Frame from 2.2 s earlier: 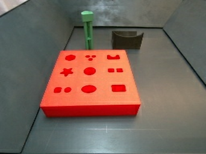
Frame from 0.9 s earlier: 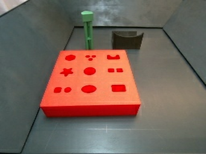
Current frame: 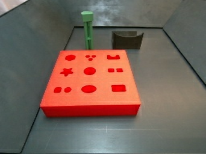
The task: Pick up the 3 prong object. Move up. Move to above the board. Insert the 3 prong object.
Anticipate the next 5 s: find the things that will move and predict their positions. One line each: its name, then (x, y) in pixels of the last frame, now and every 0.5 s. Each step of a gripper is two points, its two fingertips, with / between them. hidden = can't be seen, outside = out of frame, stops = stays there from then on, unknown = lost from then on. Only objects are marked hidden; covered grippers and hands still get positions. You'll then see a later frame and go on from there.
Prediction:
green three-prong peg: (88, 30) (88, 30) (88, 30) (88, 30) (89, 30) (89, 30) (89, 31) (90, 21) (90, 11) (92, 6) (95, 4)
gripper: outside (96, 1)/(73, 1) (98, 11)/(76, 12) (98, 23)/(77, 25) (93, 29)/(83, 30) (94, 29)/(85, 30) (95, 29)/(85, 30) (94, 17)/(84, 18) (95, 6)/(84, 7) outside outside

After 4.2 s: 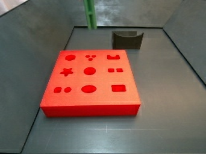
green three-prong peg: (90, 7) (93, 5) (96, 4) (99, 2) (102, 2) (108, 9) (113, 16) (106, 19) (99, 21) (96, 23) (95, 26)
gripper: outside outside outside outside outside outside (123, 13)/(108, 12) (113, 16)/(100, 13) (109, 21)/(97, 18) (104, 24)/(93, 21) (101, 27)/(92, 22)

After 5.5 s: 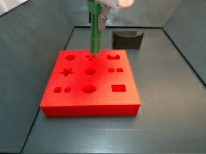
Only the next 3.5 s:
green three-prong peg: (95, 28) (92, 31) (90, 32) (90, 36) (91, 41) (91, 46) (91, 47) (91, 48)
gripper: (102, 29)/(94, 24) (98, 32)/(91, 27) (96, 33)/(90, 27) (96, 35)/(90, 29) (96, 39)/(90, 34) (95, 47)/(90, 41) (95, 49)/(89, 43) (95, 49)/(89, 43)

